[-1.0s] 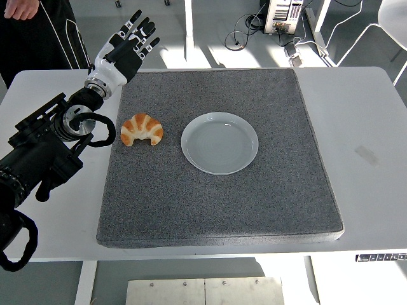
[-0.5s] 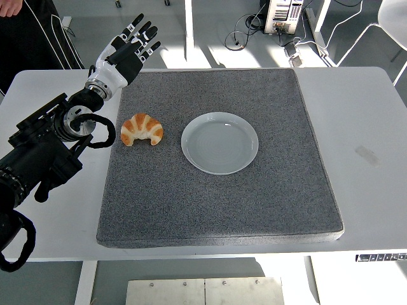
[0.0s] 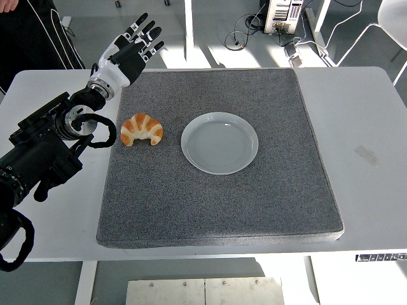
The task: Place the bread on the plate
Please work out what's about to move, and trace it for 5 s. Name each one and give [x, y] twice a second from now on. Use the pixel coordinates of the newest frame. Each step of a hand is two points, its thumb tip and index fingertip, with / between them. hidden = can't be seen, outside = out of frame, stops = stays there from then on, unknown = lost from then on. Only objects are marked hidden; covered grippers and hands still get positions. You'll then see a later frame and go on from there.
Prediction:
croissant: [142, 129] [142, 129] [142, 129] [142, 129] [142, 129] [142, 129] [142, 129] [143, 125] [145, 104] [146, 58] [198, 81]
black and white robot hand: [160, 29]/[147, 14] [163, 46]/[152, 9] [147, 70]/[149, 20] [132, 110]/[145, 60] [125, 130]/[139, 83] [129, 138]/[142, 93] [138, 140]/[151, 98] [143, 133]/[154, 109] [145, 107]/[154, 93] [146, 60]/[155, 45] [198, 83]/[211, 71]
human hand: [0, 9]/[2, 12] [0, 1]/[3, 4] outside [0, 8]/[5, 12] [0, 16]/[5, 21] [0, 20]/[3, 24] outside [11, 18]/[13, 21] [62, 49]/[69, 51] [48, 30]/[54, 34] [41, 50]/[46, 55]

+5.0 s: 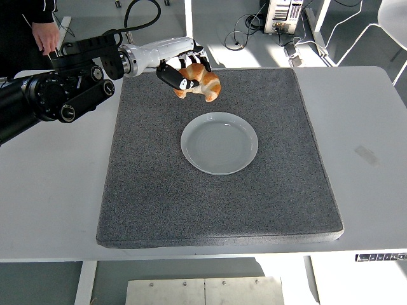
croissant: [198, 81] [231, 104] [218, 119] [208, 130] [205, 132] stops
black and white robot hand: [198, 83]/[211, 71] [233, 106]/[245, 94] [220, 120]/[232, 110] [209, 131]/[221, 122] [209, 128]/[222, 113] [218, 107]/[237, 65] [225, 86]/[242, 30] [212, 57]/[215, 10] [173, 24]/[158, 3] [156, 18]/[134, 6] [154, 34]/[134, 24]
human hand: [41, 50]/[46, 55] [42, 53]/[46, 58] [42, 52]/[46, 57] [19, 54]/[37, 62] [12, 106]/[60, 105] [3, 97]/[21, 99] [35, 86]/[53, 96] [50, 88]/[75, 102] [20, 74]/[36, 84] [13, 72]/[23, 80] [12, 74]/[22, 81]

